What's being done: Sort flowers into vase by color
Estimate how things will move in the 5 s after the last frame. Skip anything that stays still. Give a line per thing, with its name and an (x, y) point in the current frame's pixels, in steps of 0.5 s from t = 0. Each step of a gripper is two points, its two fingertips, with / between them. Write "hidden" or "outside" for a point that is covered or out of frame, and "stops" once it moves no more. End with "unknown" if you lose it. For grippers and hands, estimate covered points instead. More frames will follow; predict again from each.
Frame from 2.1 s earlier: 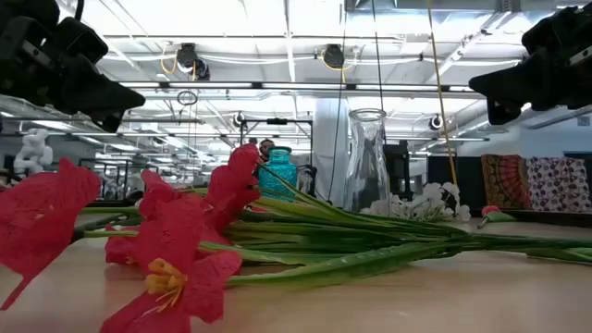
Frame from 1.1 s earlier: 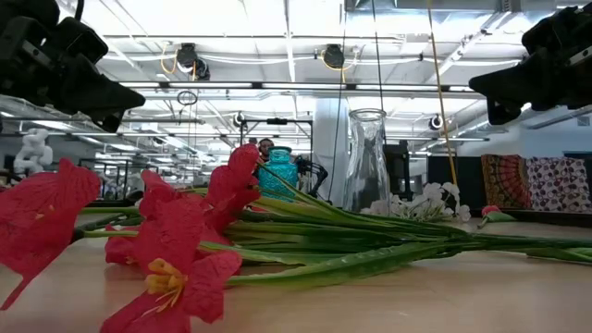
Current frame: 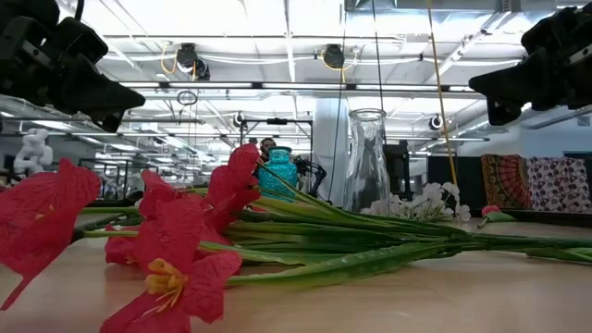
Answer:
white flower bunch: (419, 206) (419, 206) (419, 206) (419, 206) (419, 206) (419, 206) (419, 206) (419, 206) (405, 204) (385, 202) (340, 127)
robot's right gripper: (469, 84)/(469, 84) (465, 57)/(465, 57) (429, 50)/(429, 50) (400, 58)/(400, 58) (386, 108)/(387, 108) (393, 149)/(413, 151) (394, 198)/(429, 199) (397, 226)/(433, 227) (401, 227)/(412, 228) (403, 225)/(404, 225) (358, 137)/(358, 137)

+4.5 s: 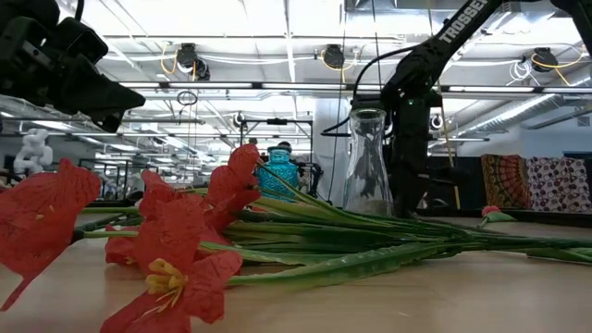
white flower bunch: (385, 202) (340, 127) (322, 89) (303, 52) (291, 50) (284, 72) (276, 94) (272, 101) (268, 104) stops
robot's right gripper: (403, 225)/(404, 225) (358, 137)/(358, 137) (314, 66)/(314, 66) (295, 43)/(295, 43) (280, 61)/(280, 62) (270, 94)/(270, 94) (270, 107)/(273, 110) (284, 106)/(292, 114) (334, 83)/(342, 94) (422, 105)/(425, 107) (429, 96)/(429, 96)

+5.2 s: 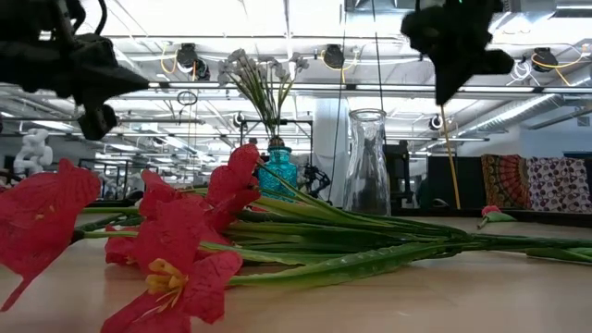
white flower bunch: (130, 216) (130, 216) (130, 216) (130, 216) (131, 217) (134, 218) (128, 201) (118, 173) (138, 135) (182, 89) (191, 62)
yellow tulip: hidden hidden hidden hidden hidden hidden hidden hidden (199, 161) (233, 127) (248, 105)
robot's left gripper: (148, 85)/(147, 84) (186, 86)/(186, 86) (176, 112)/(176, 112) (142, 171)/(147, 170) (120, 196)/(145, 195) (132, 232)/(159, 231) (137, 240)/(154, 240) (122, 200)/(125, 200) (158, 118)/(159, 118) (187, 86)/(188, 85) (192, 61)/(193, 60)
robot's right gripper: (441, 109)/(442, 109) (469, 130)/(469, 130) (462, 121)/(462, 121) (452, 121)/(452, 121) (452, 121)/(452, 121) (452, 121)/(452, 121) (451, 121)/(451, 121) (453, 121)/(453, 121) (451, 121)/(451, 121) stops

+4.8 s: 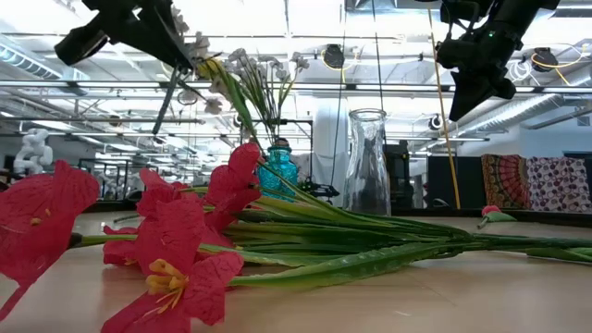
white flower bunch: (188, 68) (196, 54) (171, 63) (146, 73) (147, 68) (187, 43) (229, 22) (273, 7) (290, 22) (284, 48) (290, 65)
yellow tulip: (240, 113) (260, 94) (273, 111) (286, 127) (294, 137) hidden hidden hidden hidden hidden hidden
robot's left gripper: (190, 70)/(191, 69) (203, 47)/(204, 46) outside (160, 68)/(162, 67) (119, 91)/(120, 91) (164, 73)/(165, 72) (213, 25)/(214, 24) (280, 7)/(280, 6) (292, 30)/(293, 30) (282, 55)/(283, 55) (284, 75)/(284, 75)
robot's right gripper: (451, 121)/(451, 121) (443, 117)/(443, 117) (442, 117)/(442, 117) (442, 117)/(442, 117) (434, 111)/(434, 111) (430, 123)/(430, 123) (433, 125)/(433, 125) (442, 123)/(442, 123) (450, 96)/(450, 96) (452, 86)/(452, 86) (450, 86)/(450, 86)

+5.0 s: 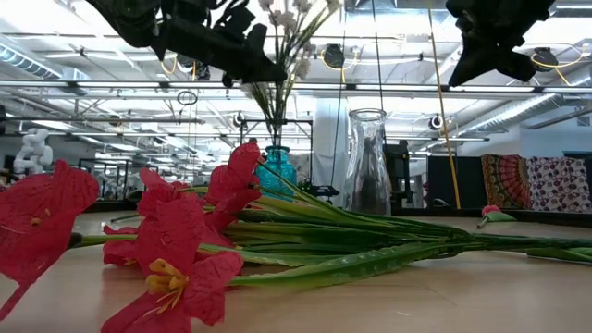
white flower bunch: (290, 65) (302, 87) (305, 93) (308, 100) stops
robot's left gripper: (284, 75)/(284, 75) (293, 104)/(293, 103) (295, 121)/(296, 120) (292, 121)/(299, 118) (279, 97)/(288, 93) (272, 93)/(281, 88) (259, 87)/(260, 86) (239, 94)/(239, 94) (241, 95)/(241, 95) (205, 117)/(205, 117) (180, 111)/(180, 111)
robot's right gripper: (450, 86)/(450, 86) (442, 87)/(442, 87) (440, 92)/(440, 92) (439, 91)/(439, 91) (438, 91)/(438, 91) (442, 114)/(442, 114) (464, 151)/(469, 151) (477, 181)/(486, 181) (484, 186)/(494, 185) (480, 185)/(491, 185) (479, 200)/(492, 200)

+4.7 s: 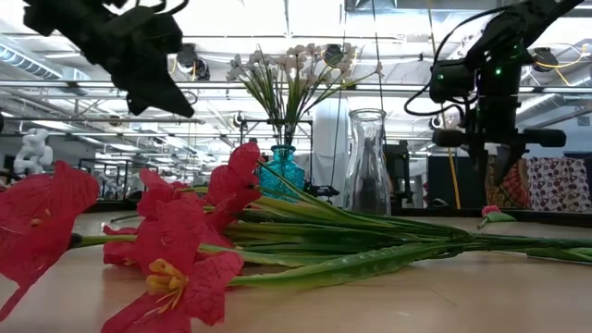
red tulip: (492, 216) (491, 216) (485, 211) (461, 184) (437, 156) (410, 82) (384, 23) (363, 35) (342, 46) (349, 52) (356, 57)
robot's left gripper: (192, 113)/(192, 113) (177, 112)/(177, 111) stops
robot's right gripper: (481, 187)/(493, 187) (476, 215)/(488, 215) (474, 230)/(481, 230) (451, 225)/(452, 225) (435, 190)/(435, 190) (412, 71)/(412, 71) outside (343, 14)/(343, 14) (335, 36)/(335, 36) (345, 42)/(346, 44) (351, 43)/(353, 51)

